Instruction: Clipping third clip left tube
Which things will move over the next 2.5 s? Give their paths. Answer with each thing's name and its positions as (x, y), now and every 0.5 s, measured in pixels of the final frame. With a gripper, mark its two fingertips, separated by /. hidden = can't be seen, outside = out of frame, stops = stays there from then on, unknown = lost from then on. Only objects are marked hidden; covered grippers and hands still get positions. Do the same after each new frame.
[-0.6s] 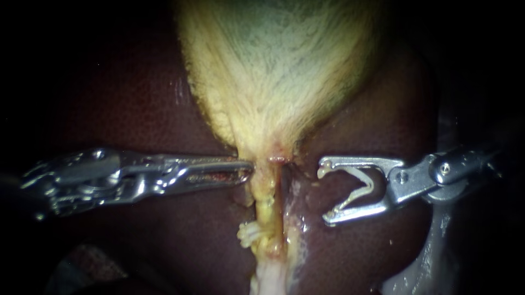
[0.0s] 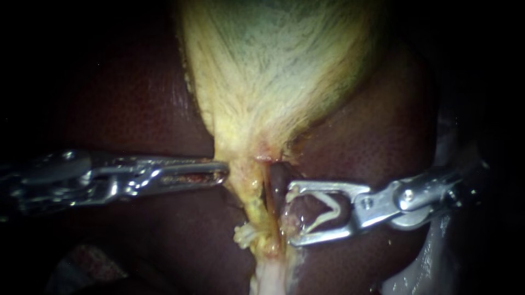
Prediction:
white plastic clip: (314, 211) (285, 217) (269, 225) (253, 232) (244, 229) (243, 218)
yellowish duct tube: (253, 206) (249, 205) (246, 206) stops
right gripper: (290, 186)/(290, 242) (262, 191)/(262, 244) (246, 200)/(248, 253) (230, 209)/(233, 262) (220, 207)/(224, 258) (219, 202)/(220, 240)

